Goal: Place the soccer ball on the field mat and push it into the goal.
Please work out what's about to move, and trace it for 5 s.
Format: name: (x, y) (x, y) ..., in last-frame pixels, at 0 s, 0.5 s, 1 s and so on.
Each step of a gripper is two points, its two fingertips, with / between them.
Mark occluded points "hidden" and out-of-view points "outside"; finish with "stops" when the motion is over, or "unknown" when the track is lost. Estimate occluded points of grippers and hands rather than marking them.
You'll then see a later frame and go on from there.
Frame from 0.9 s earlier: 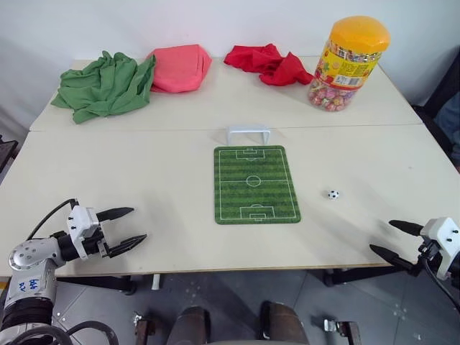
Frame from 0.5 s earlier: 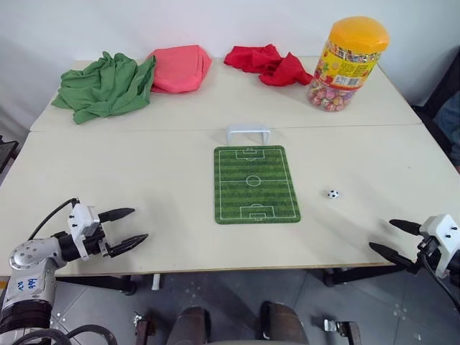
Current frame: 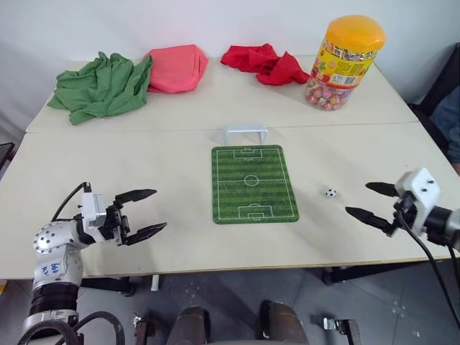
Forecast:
small black-and-white soccer ball: (333, 194) (333, 194) (305, 199) (277, 204) (254, 211) (253, 213) (252, 214) (252, 214) (252, 214) (249, 157) (247, 131)
left gripper: (157, 191)/(167, 223) (166, 207)/(172, 244) (167, 206)/(173, 243) (167, 205)/(173, 242) (167, 206)/(173, 243) (166, 205)/(173, 243) (166, 204)/(173, 241) (167, 201)/(173, 238) (167, 201)/(173, 238) (166, 200)/(173, 236) (164, 195)/(174, 226)
right gripper: (365, 185)/(345, 208) (333, 184)/(320, 206) (303, 191)/(294, 209) (272, 198)/(269, 212) (249, 206)/(249, 218) (247, 203)/(248, 225) (246, 195)/(247, 225) (249, 212)/(249, 223) (241, 221)/(241, 224) (248, 183)/(248, 186) (285, 181)/(282, 195)

